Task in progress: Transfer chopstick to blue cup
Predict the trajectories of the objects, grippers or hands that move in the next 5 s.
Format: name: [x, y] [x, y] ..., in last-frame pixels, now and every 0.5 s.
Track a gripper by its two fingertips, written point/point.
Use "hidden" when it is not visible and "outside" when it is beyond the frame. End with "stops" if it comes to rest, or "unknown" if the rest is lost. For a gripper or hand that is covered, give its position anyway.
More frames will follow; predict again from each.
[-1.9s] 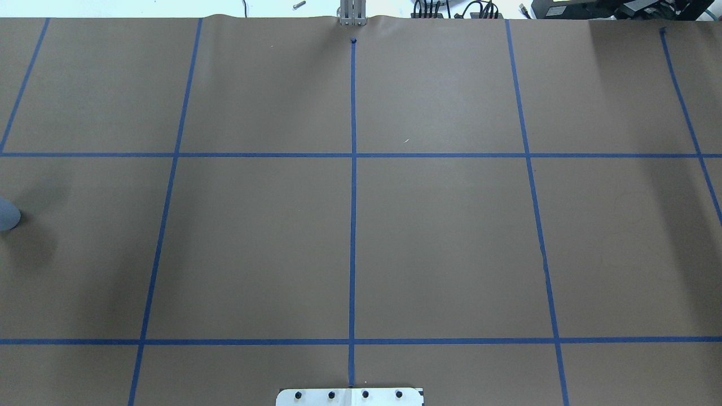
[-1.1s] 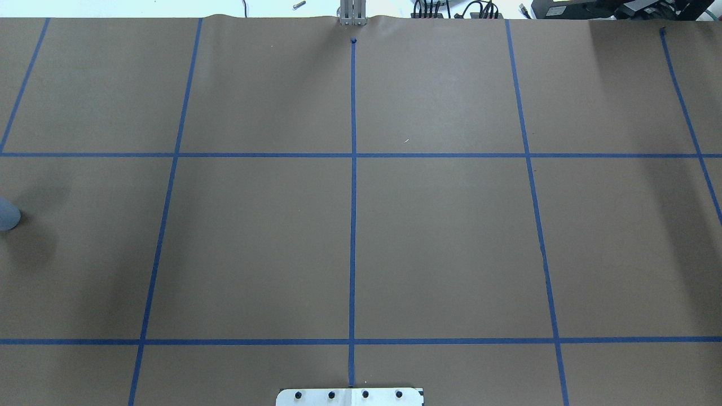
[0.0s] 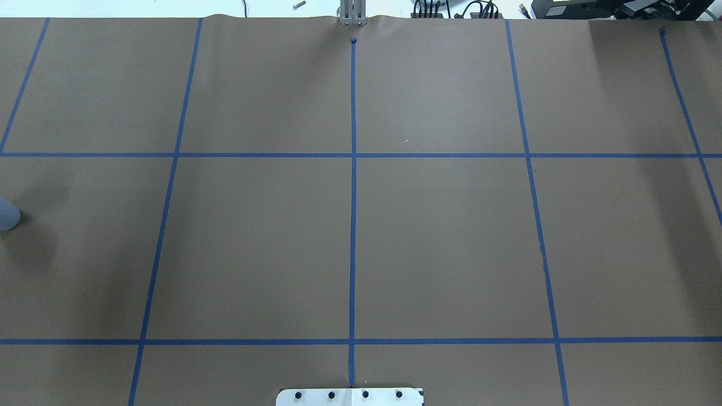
blue cup: [3, 213] [3, 213] [3, 213] [3, 213] [3, 213] [8, 195] [57, 112] [195, 103] [291, 118] [334, 148] [345, 160]
robot's left gripper: outside outside outside outside outside outside [23, 112]/[26, 112] [170, 99]/[173, 99] [288, 122]/[290, 121] [318, 151]/[320, 150] [326, 162]/[328, 161]

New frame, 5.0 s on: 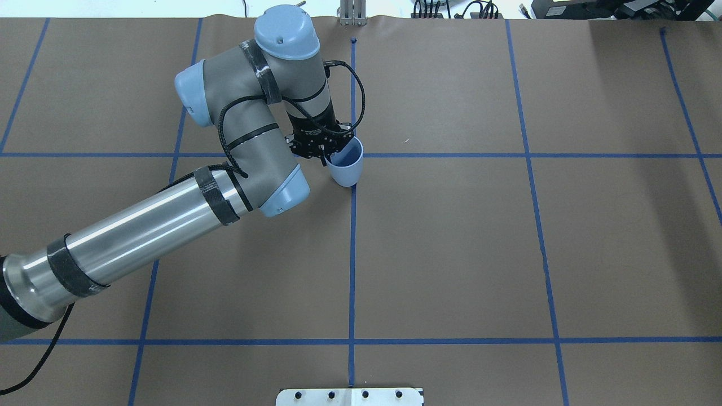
robot's left gripper: [326, 162]/[328, 161] [330, 162]/[332, 162] [320, 160]/[350, 154] [291, 132]/[335, 121] [237, 115]/[282, 102] [205, 93]/[253, 80] [198, 84]/[247, 72] [196, 82]/[245, 70] [191, 84]/[240, 72] [183, 91]/[232, 79] [179, 92]/[229, 81]

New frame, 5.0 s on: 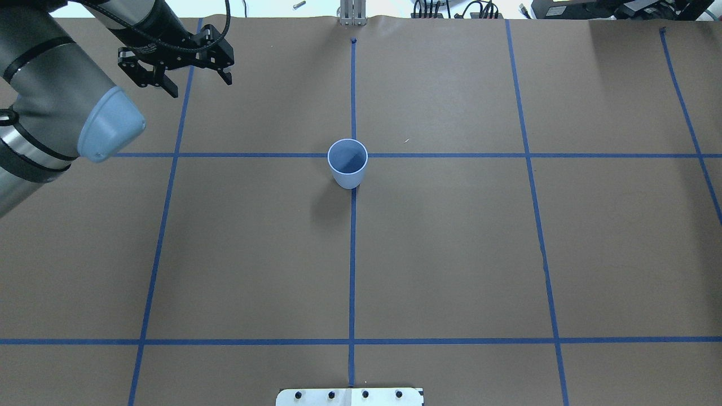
robot's left gripper: [179, 92]/[229, 81] [178, 90]/[227, 79] [178, 90]/[227, 78] [178, 89]/[228, 77] [178, 89]/[228, 77] [179, 89]/[229, 78] [181, 90]/[230, 78] [181, 92]/[230, 80] [175, 96]/[224, 84] [158, 88]/[207, 77] [98, 62]/[147, 52]
robot's right gripper: outside outside outside outside outside outside outside outside outside outside [643, 8]/[647, 13]

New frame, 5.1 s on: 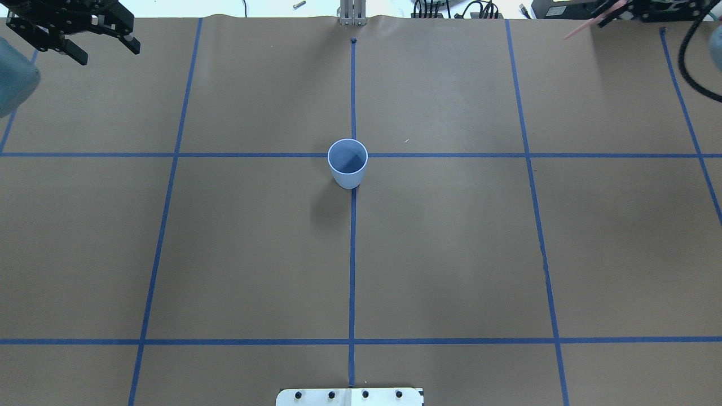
pink chopstick: [594, 20] [462, 71] [385, 93] [354, 113] [350, 142] [351, 156] [347, 164] [344, 173] stops
robot's left gripper: [89, 60]/[138, 51] [81, 63]/[130, 53] [72, 70]/[120, 62] [70, 72]/[117, 65] [67, 70]/[115, 63] [66, 70]/[114, 63] [65, 69]/[113, 62] [63, 66]/[111, 59] [47, 54]/[96, 49] [9, 57]/[57, 58] outside
robot's right gripper: [598, 19]/[602, 24] [449, 81]/[454, 85] [363, 103]/[369, 106] [342, 128]/[347, 131] [342, 145]/[347, 148] [348, 162]/[352, 164] [347, 166]/[351, 169] [328, 152]/[360, 169] [403, 106]/[448, 129] [576, 96]/[616, 108] [721, 111]/outside

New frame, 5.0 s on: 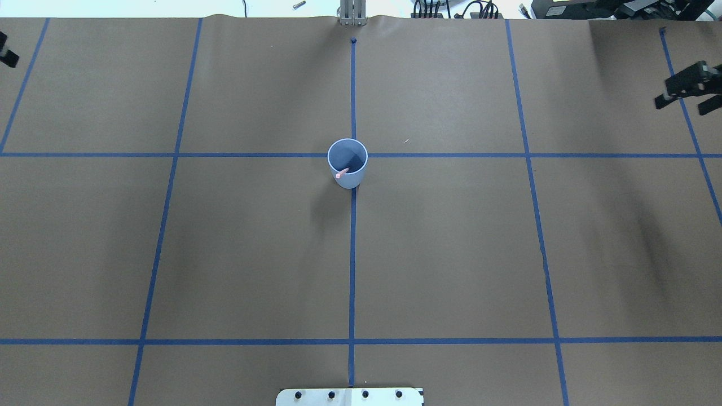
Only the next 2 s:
robot's right gripper: [720, 110]/outside outside outside outside outside

